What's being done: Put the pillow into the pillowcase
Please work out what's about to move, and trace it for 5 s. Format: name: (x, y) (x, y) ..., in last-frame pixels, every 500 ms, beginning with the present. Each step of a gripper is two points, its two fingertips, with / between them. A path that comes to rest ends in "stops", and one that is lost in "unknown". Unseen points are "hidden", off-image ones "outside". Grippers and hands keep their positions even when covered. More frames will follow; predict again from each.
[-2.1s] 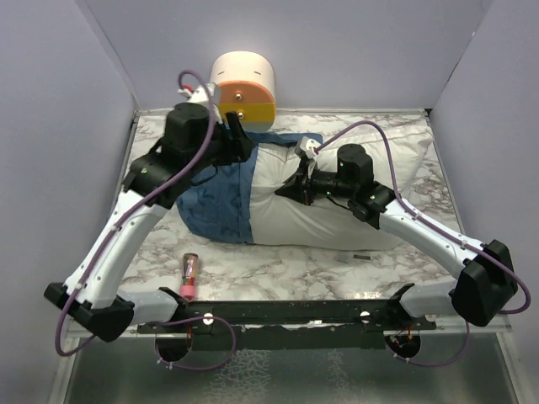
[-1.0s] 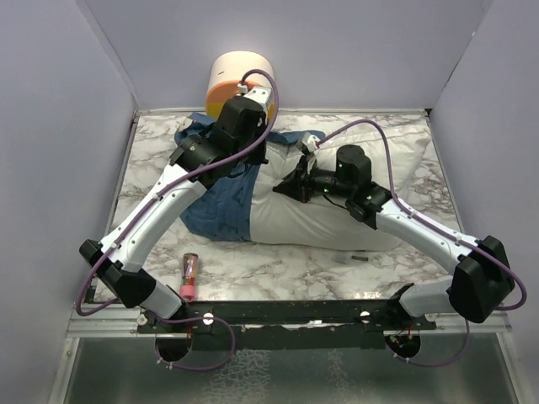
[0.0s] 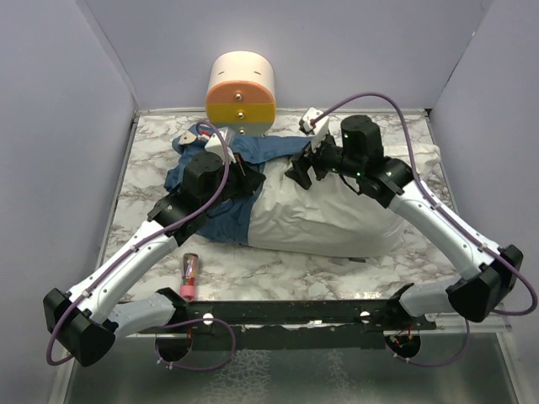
white pillow: (319, 199) (319, 199) (319, 199) (317, 199) (315, 179) (308, 194) (306, 193) stops
blue pillowcase: (218, 182) (218, 182) (218, 182) (219, 182) (226, 163) (231, 180) (228, 178) (227, 179) (224, 179) (222, 179) (220, 179)
robot's left gripper: (265, 177)/(265, 177) (269, 175)/(269, 175) (270, 172)/(270, 172) (273, 170)/(273, 170) (291, 130)/(291, 130) (275, 183)/(275, 183) (270, 171)/(282, 172) (257, 115)/(278, 134) (270, 136)/(281, 163) (271, 143)/(279, 166) (286, 144)/(287, 146)
robot's right gripper: (286, 172)/(302, 149) (288, 179)/(306, 154) (304, 171)/(328, 147) (312, 180)/(316, 177) (303, 138)/(305, 137) (305, 183)/(306, 182) (294, 179)/(295, 177) (294, 185)/(295, 184) (293, 184)/(294, 183) (293, 183)/(293, 182) (293, 180)/(295, 179)

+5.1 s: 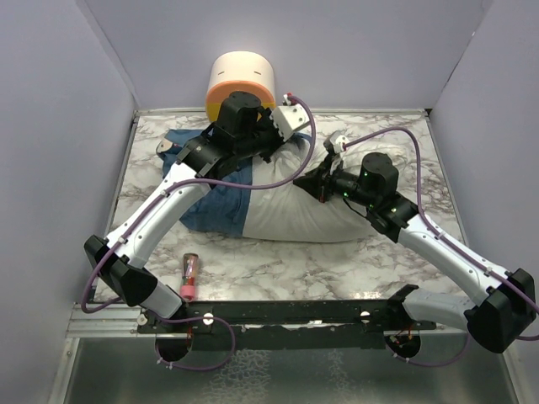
white pillow: (304, 191) (304, 191) (305, 178) (309, 185) (314, 192) (318, 198) (322, 202) (326, 206) stops
blue pillowcase: (219, 179) (219, 179) (224, 165) (224, 176) (224, 188) (225, 196) (227, 200) (229, 205) (229, 206) (233, 207) (241, 200)
robot's left gripper: (288, 138)/(289, 139) (283, 131)/(293, 148) (313, 101)/(313, 101) (300, 119)/(300, 119) (266, 212)/(271, 215) (255, 181)/(267, 184) (269, 152)/(295, 151) (273, 153)/(299, 162) (269, 159)/(280, 165) (284, 149)/(284, 149) (302, 153)/(302, 153)
robot's right gripper: (293, 181)/(294, 179) (294, 182)/(295, 180) (295, 160)/(296, 159) (300, 142)/(301, 140) (309, 221)/(313, 208) (306, 161)/(328, 140) (313, 175)/(336, 165) (314, 186)/(336, 176) (313, 188)/(335, 178) (311, 186)/(333, 175) (312, 197)/(314, 196)

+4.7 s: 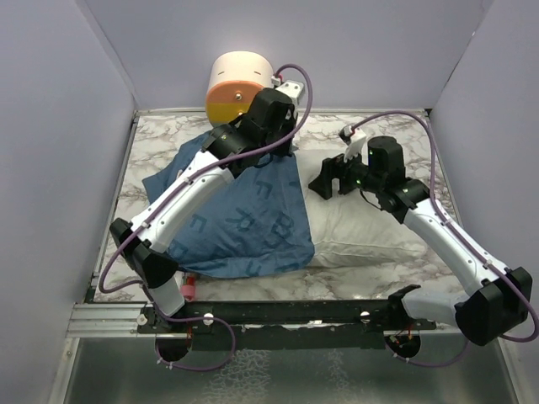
white pillow: (327, 207) (324, 205) (318, 208) (315, 211) (315, 212) (327, 196) (338, 181) (324, 219) (324, 219) (324, 219) (328, 184)
blue pillowcase: (236, 208) (245, 194) (244, 183) (239, 179) (238, 181) (241, 179) (244, 178) (241, 188) (240, 188) (240, 188) (236, 178)
robot's left gripper: (291, 142)/(291, 142) (316, 147)/(316, 147) (314, 148)/(314, 148) (267, 201)/(267, 201) (270, 185)/(270, 185) (291, 153)/(291, 153) (313, 130)/(314, 130) (252, 147)/(271, 146) (282, 140)/(310, 146) (292, 145)/(296, 147) (294, 115)/(294, 115)
robot's right gripper: (309, 185)/(330, 174) (308, 194)/(309, 194) (309, 172)/(310, 172) (314, 185)/(329, 159) (318, 177)/(340, 161) (313, 169)/(314, 168) (311, 130)/(312, 129) (316, 189)/(317, 188) (315, 190)/(316, 189) (315, 190)/(316, 189) (308, 162)/(309, 161)

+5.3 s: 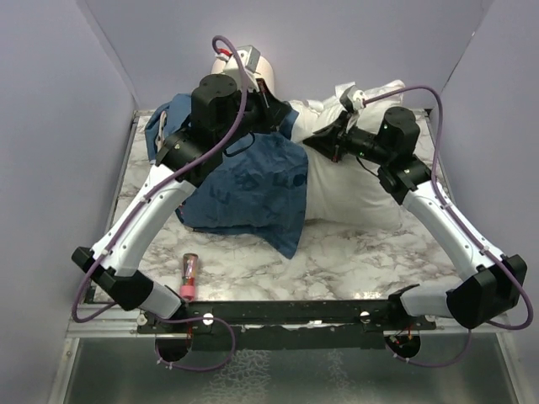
white pillow: (330, 162) (307, 193) (299, 194) (296, 199) (302, 187) (321, 156) (310, 192) (310, 193) (307, 192) (300, 189) (299, 197)
blue pillowcase: (233, 173) (219, 189) (216, 193) (214, 196) (224, 187) (220, 169) (214, 202) (211, 205) (211, 209) (205, 218) (197, 227)
robot's left gripper: (291, 108)/(291, 108) (294, 195)/(294, 195) (290, 210)/(290, 210) (286, 218)/(286, 218) (299, 131)/(299, 131) (288, 166)/(295, 168) (236, 168)/(248, 167) (240, 201)/(248, 200) (256, 199)/(256, 199) (273, 216)/(273, 216) (264, 232)/(264, 232)
robot's right gripper: (304, 138)/(305, 137) (308, 203)/(308, 202) (316, 186)/(322, 152) (293, 187)/(302, 164) (281, 143)/(282, 142) (298, 161)/(299, 159) (306, 214)/(306, 212) (305, 216)/(305, 214) (299, 217)/(300, 216) (277, 222)/(278, 220) (280, 207)/(288, 172)

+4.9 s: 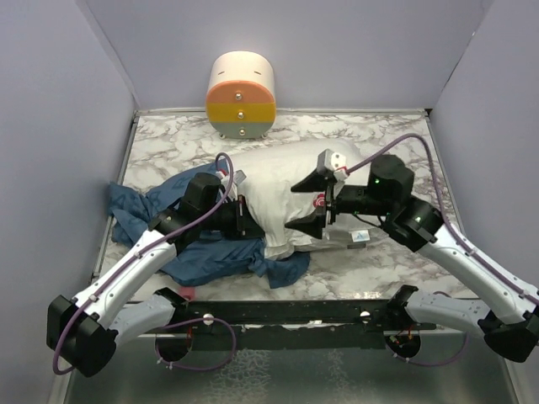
white pillow: (298, 197) (302, 199) (322, 215) (339, 228) (339, 231) (338, 229) (335, 221) (332, 214) (323, 188) (320, 180) (321, 179)
blue pillowcase: (197, 227) (197, 227) (217, 202) (233, 181) (232, 184) (232, 184) (231, 185) (229, 185) (216, 218) stops
robot's left gripper: (264, 233)/(264, 233) (261, 231)/(261, 231) (282, 195)/(282, 195) (271, 207)/(276, 210) (260, 143)/(276, 149) (273, 163)/(281, 167) (272, 170)/(281, 174) (283, 160)/(283, 160) (267, 183)/(267, 183) (263, 193)/(263, 193) (266, 187)/(266, 187)
robot's right gripper: (284, 222)/(290, 190) (254, 191)/(264, 175) (296, 163)/(297, 162) (306, 188)/(308, 187) (302, 191)/(303, 190) (300, 190)/(301, 189) (298, 189)/(299, 189) (297, 176)/(298, 176) (285, 170)/(285, 169) (292, 203)/(306, 175) (276, 165)/(294, 144)

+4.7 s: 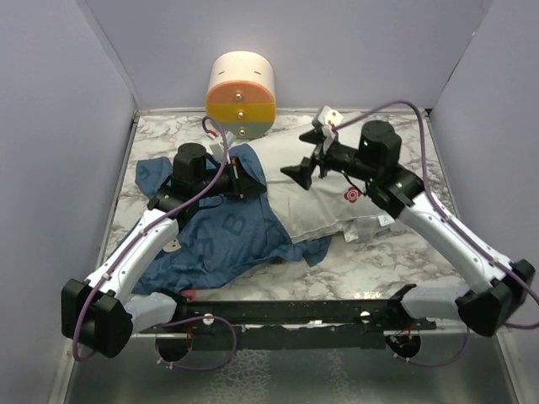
white pillow: (320, 179) (322, 178) (323, 187) (323, 203) (326, 208) (326, 208) (321, 192) (314, 173) (313, 170) (315, 177) (313, 179)
blue pillowcase: (214, 224) (215, 219) (213, 206) (210, 187) (213, 186) (211, 187) (215, 181) (220, 172) (221, 174) (219, 180) (219, 181)
robot's left gripper: (266, 187)/(266, 187) (266, 183)/(266, 183) (284, 128)/(284, 128) (268, 180)/(273, 180) (241, 137)/(258, 138) (267, 149)/(275, 150) (278, 127)/(278, 127) (282, 121)/(282, 121) (271, 198)/(271, 198) (269, 201)/(269, 201) (254, 190)/(262, 192)
robot's right gripper: (283, 169)/(300, 138) (278, 161)/(283, 155) (293, 140)/(294, 139) (298, 162)/(299, 162) (299, 176)/(300, 175) (299, 176)/(300, 175) (294, 160)/(295, 159) (294, 136)/(294, 135) (296, 212)/(298, 205) (277, 161)/(291, 133) (281, 169)/(282, 168)

